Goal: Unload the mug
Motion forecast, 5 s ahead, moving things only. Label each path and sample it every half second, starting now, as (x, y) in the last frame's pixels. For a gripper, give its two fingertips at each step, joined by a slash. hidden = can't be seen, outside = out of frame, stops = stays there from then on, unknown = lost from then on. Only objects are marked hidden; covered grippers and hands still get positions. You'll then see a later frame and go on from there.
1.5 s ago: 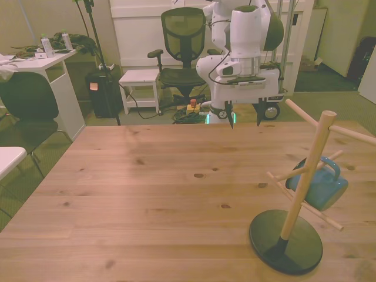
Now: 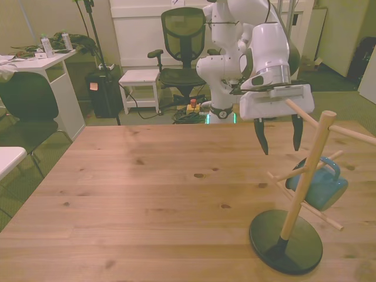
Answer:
blue mug: (317, 184) (317, 184) (317, 184) (317, 184) (321, 182) (319, 179) (325, 179) (330, 179) (338, 173) (346, 167) (354, 161)
gripper: (270, 151)/(298, 148) (289, 151)/(321, 148) (298, 156)/(330, 153) (309, 173)/(342, 169) (340, 181)/(372, 171) (339, 185)/(368, 173) (343, 182)/(361, 174) (347, 180)/(353, 177) (352, 176)/(352, 176) (360, 166)/(360, 166) (371, 156)/(371, 156)

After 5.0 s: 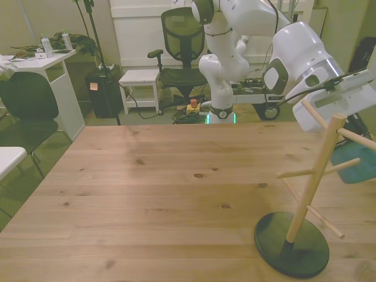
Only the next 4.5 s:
blue mug: (354, 161) (340, 154) (317, 153) (286, 151) (262, 139) (252, 148) (252, 158) (254, 160) stops
gripper: (371, 156)/(371, 156) (361, 153)/(361, 153) (324, 154)/(324, 154) (303, 153)/(303, 153) (271, 137)/(271, 137) (264, 149)/(264, 149) (265, 160)/(265, 160) (266, 159)/(269, 159) (265, 159)/(280, 157) (261, 153)/(285, 149)

